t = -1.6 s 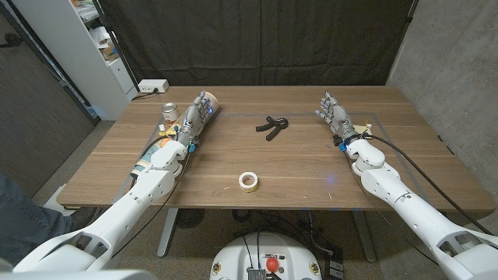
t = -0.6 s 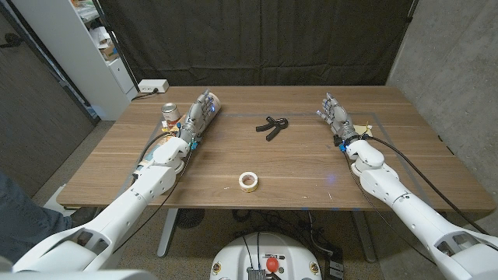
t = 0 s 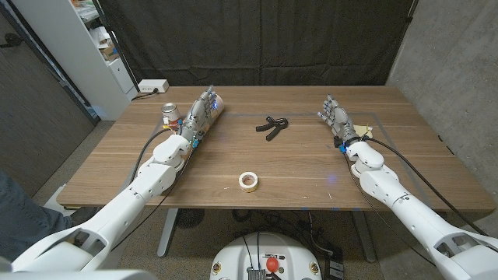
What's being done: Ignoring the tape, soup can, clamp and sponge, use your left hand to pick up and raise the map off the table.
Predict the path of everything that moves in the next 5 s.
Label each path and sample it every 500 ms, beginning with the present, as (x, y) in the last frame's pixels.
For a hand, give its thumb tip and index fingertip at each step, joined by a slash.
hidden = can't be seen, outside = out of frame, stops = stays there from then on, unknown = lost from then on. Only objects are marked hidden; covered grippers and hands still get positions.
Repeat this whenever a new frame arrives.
left robot hand: (212, 86)/(216, 94) (210, 83)/(214, 90) (209, 79)/(212, 86) (205, 77)/(209, 82) (202, 74)/(205, 79) (198, 72)/(202, 77) (195, 70)/(199, 75) (191, 69)/(195, 74) (186, 68)/(190, 73) (180, 68)/(184, 72) (176, 67)/(180, 72)

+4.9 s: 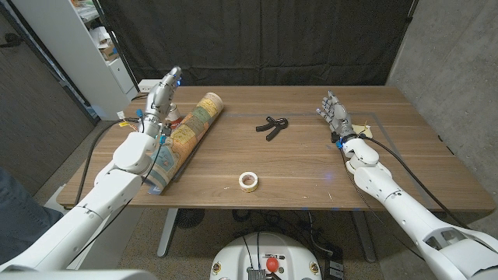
left robot hand: (177, 67)/(181, 72) (175, 68)/(178, 72) (173, 70)/(176, 73) (175, 72)/(174, 74) (177, 75)/(172, 75) (177, 79)/(171, 77) (175, 81)/(168, 79) (174, 85)/(167, 81) (174, 89)/(166, 84) (174, 92)/(166, 86) (177, 94)/(167, 86)

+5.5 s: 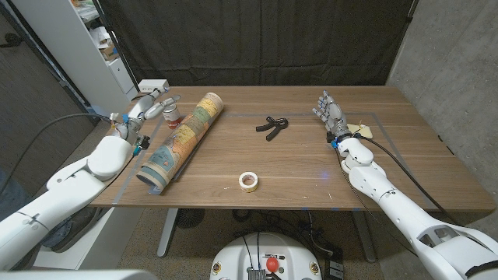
left robot hand: (180, 97)/(167, 88) (181, 99)/(167, 89) (182, 101)/(167, 90) (182, 104)/(166, 92) (182, 107)/(164, 95) (184, 111)/(165, 97) (185, 115)/(168, 100) (188, 118)/(170, 104) (191, 121)/(170, 107) (190, 123)/(170, 109) (192, 125)/(171, 112)

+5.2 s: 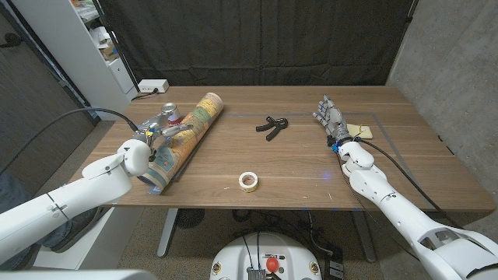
left robot hand: (193, 126)/(172, 113) (195, 128)/(175, 115) (197, 130)/(177, 118) (199, 132)/(180, 120) (200, 134)/(182, 122) (201, 136)/(181, 125) (202, 138)/(181, 127) (202, 139)/(181, 128) (201, 140)/(181, 128) (199, 139)/(181, 128) (195, 138)/(180, 127)

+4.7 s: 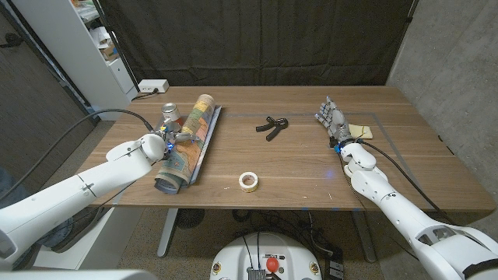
rolled colorful map: (188, 145) (188, 145) (187, 142) (187, 140) (189, 138) (189, 135) (189, 132) (189, 129) (190, 125) (190, 120) (190, 115)
left robot hand: (198, 139)/(181, 128) (192, 138)/(180, 127) (188, 134)/(177, 125) (186, 131)/(176, 123) (186, 128)/(175, 120) (185, 124)/(174, 117) (184, 121)/(173, 114) (183, 117)/(172, 111) (183, 114)/(172, 107) (183, 109)/(172, 102) (183, 104)/(170, 97)

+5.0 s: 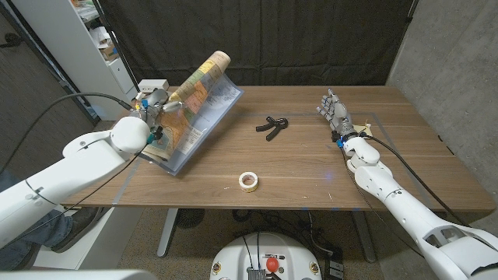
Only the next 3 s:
rolled colorful map: (190, 115) (191, 109) (191, 102) (192, 95) (192, 89) (191, 86) (191, 85)
left robot hand: (183, 104)/(170, 97) (182, 99)/(170, 92) (181, 93)/(169, 86) (181, 87)/(168, 79) (180, 81)/(167, 73) (179, 77)/(166, 68) (178, 75)/(165, 67)

